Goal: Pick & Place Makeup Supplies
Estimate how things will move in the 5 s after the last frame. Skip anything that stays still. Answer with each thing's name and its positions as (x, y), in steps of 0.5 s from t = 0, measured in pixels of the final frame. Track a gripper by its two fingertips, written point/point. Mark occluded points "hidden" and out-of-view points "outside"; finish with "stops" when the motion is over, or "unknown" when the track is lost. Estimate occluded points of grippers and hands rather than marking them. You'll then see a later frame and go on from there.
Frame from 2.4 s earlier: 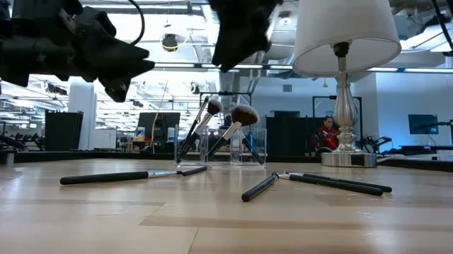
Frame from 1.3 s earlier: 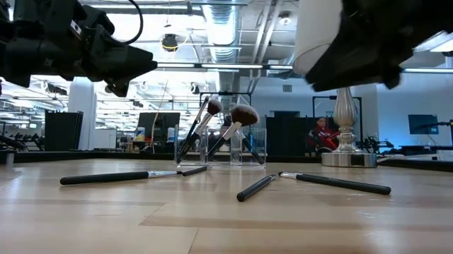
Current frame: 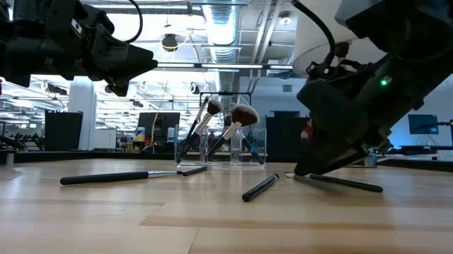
slim black makeup brush: (334, 182) (337, 180) (341, 178) (337, 136) (331, 84) (297, 66) (242, 69) (205, 42) (197, 44) (190, 40) (189, 40)
thin black-handled brush: (333, 180) (308, 182) (283, 183) (278, 183) stops
robot's left gripper: (157, 63)/(153, 57) (157, 63)/(153, 57) (157, 63)/(153, 57) (157, 64)/(153, 58) (157, 64)/(153, 58) (157, 63)/(154, 56) (161, 51)/(157, 43) (177, 41)/(175, 34) (174, 23)/(171, 16) (177, 18)/(174, 10) (176, 15)/(175, 11)
robot's right gripper: (297, 175)/(308, 177) (303, 182)/(308, 182) (303, 189)/(308, 188) (307, 194)/(313, 190) (308, 188)/(309, 188) (261, 59)/(262, 59) (210, 45)/(210, 45) (190, 24)/(190, 25) (184, 26)/(185, 27) (174, 21)/(174, 22) (172, 15)/(172, 16)

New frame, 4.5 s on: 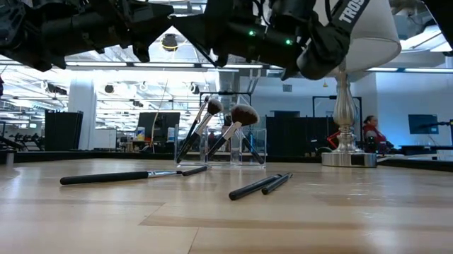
slim black makeup brush: (190, 40) (189, 40) (189, 47) (193, 61) (199, 78) (200, 118) (200, 131) stops
robot's left gripper: (177, 18)/(174, 10) (176, 15)/(175, 11) (177, 21)/(177, 20) (181, 61)/(181, 60) (199, 60)/(199, 60) (201, 101)/(202, 100) (201, 80)/(203, 77) (180, 23)/(178, 18) (163, 76)/(157, 67) (153, 142)/(151, 138) (168, 156)/(170, 154)
robot's right gripper: (174, 21)/(174, 22) (172, 15)/(172, 16) (170, 21)/(174, 26) (211, 20)/(217, 29) (214, 3)/(219, 15) (214, 13)/(219, 23) (210, 25)/(216, 38) (209, 30)/(210, 51) (206, 41)/(207, 54) (193, 43)/(196, 54) (175, 5)/(180, 12)

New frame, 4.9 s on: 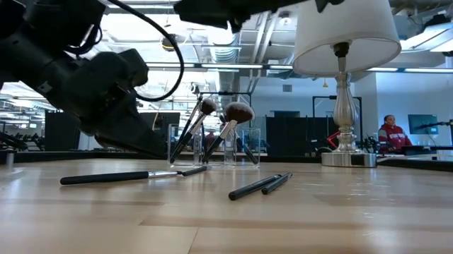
slim black makeup brush: (200, 133) (200, 133) (200, 133) (200, 133) (200, 133) (200, 133) (200, 133) (200, 133) (191, 133) stops
long black brush with silver ferrule: (122, 176) (122, 176) (128, 174) (130, 171) (153, 142) (176, 113) (198, 84) (196, 103) (185, 118) (185, 117) (172, 126)
clear acrylic brush holder: (214, 146) (214, 146) (214, 146) (214, 146) (214, 146) (214, 146) (214, 146) (214, 146) (200, 145) stops
large fluffy powder brush: (227, 130) (227, 130) (227, 130) (227, 130) (227, 130) (227, 130) (227, 130) (227, 130) (214, 130) stops
medium fluffy blush brush: (193, 129) (193, 129) (193, 129) (193, 129) (193, 129) (193, 129) (193, 129) (193, 129) (179, 129) stops
robot's left gripper: (164, 155)/(165, 152) (165, 177)/(167, 177) (170, 182)/(171, 182) (173, 176)/(173, 176) (178, 36)/(177, 36) (197, 34)/(197, 34) (217, 64)/(217, 64) (220, 84)/(220, 83) (206, 102)/(206, 102) (208, 100)/(207, 99) (203, 84)/(203, 81)
robot's right gripper: (177, 10)/(181, 17) (176, 9)/(181, 16) (176, 10)/(180, 17) (176, 6)/(180, 14) outside (232, 20)/(239, 22) (234, 36)/(240, 38) (236, 43)/(243, 45) stops

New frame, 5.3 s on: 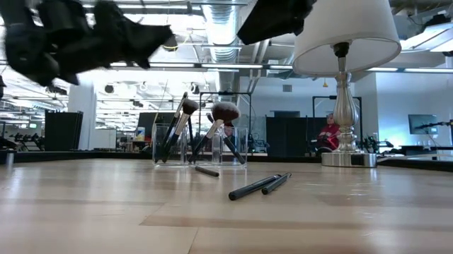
small black eyeshadow brush: (204, 170) (204, 170) (204, 170) (202, 171) (214, 71) (240, 44) (239, 90) (250, 119) (266, 140) (283, 160) (282, 164)
robot's left gripper: (173, 33)/(171, 30) (151, 30)/(147, 26) (155, 38)/(152, 34) (155, 42)/(153, 38) (156, 43)/(153, 39) (156, 45)/(153, 41) (157, 47)/(154, 43) (157, 50)/(154, 46) stops
robot's right gripper: (240, 37)/(244, 42) outside/(231, 10) (194, 137)/(212, 139) (186, 180)/(198, 179) (184, 113)/(184, 113) (229, 20)/(229, 20) (222, 75)/(222, 75) (210, 47)/(210, 47) (252, 72)/(258, 74) (270, 137)/(281, 139) (274, 162)/(285, 163)

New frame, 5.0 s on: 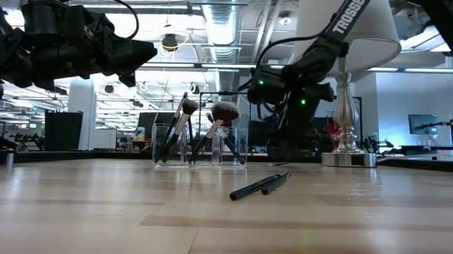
slim black makeup brush: (191, 133) (191, 133) (191, 133) (184, 131) (180, 131) stops
long black brush with silver ferrule: (172, 126) (172, 126) (172, 126) (161, 126) (154, 126) stops
small black eyeshadow brush: (282, 164) (282, 164) (281, 164) (275, 156) (268, 126) (263, 98) (256, 90) (247, 96) (238, 103) (228, 115) (218, 132)
clear acrylic brush holder: (200, 145) (200, 145) (200, 145) (191, 145) (184, 145) stops
large fluffy powder brush: (214, 130) (214, 130) (214, 130) (204, 129) (197, 129) stops
medium fluffy blush brush: (179, 129) (179, 129) (179, 129) (169, 128) (162, 128) stops
robot's left gripper: (157, 51)/(154, 47) (157, 52)/(154, 48) (157, 52)/(154, 49) (150, 51)/(146, 46) (116, 23)/(105, 17) (118, 11)/(108, 3) (128, 9)/(119, 2) (135, 25)/(126, 19) (135, 30)/(126, 24) stops
robot's right gripper: (274, 162)/(285, 163) (278, 164)/(288, 166) (279, 172)/(280, 172) (269, 162)/(270, 162) (261, 142)/(261, 142) (247, 83)/(247, 83) (250, 78)/(250, 78) (239, 88)/(239, 88) (234, 107)/(235, 107) (228, 108)/(232, 112) (236, 83)/(243, 89)

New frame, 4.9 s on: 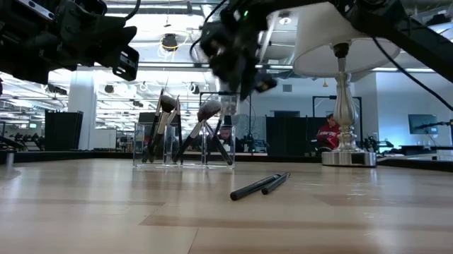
slim black makeup brush: (180, 131) (180, 131) (180, 131) (180, 131) (180, 131) (183, 132) (187, 133) stops
thick black-handled brush: (256, 186) (256, 186) (256, 186) (256, 186) (257, 187) (257, 187) (257, 187) (257, 187) (257, 187) (250, 185) (241, 184)
thin black-handled brush: (277, 183) (277, 183) (277, 183) (277, 183) (277, 183) (277, 183) (277, 183) (277, 183) (277, 183) (271, 182) (264, 181)
robot's left gripper: (135, 30)/(126, 24) (135, 30)/(126, 24) (135, 30)/(126, 24) (136, 4)/outside (198, 45)/(196, 40) (206, 102)/(205, 97) (187, 30)/(187, 29) (200, 42)/(200, 42) (219, 58)/(221, 52) (224, 57)/(227, 50) (225, 66)/(229, 60)
robot's right gripper: (232, 96)/(240, 102) (253, 18)/(257, 24) outside outside/(294, 4) (281, 69)/(277, 73) (258, 85)/(255, 88) (248, 38)/(245, 43) (284, 51)/(267, 61) (337, 3)/(307, 15) (347, 64)/(317, 69) (303, 169)/(279, 167)

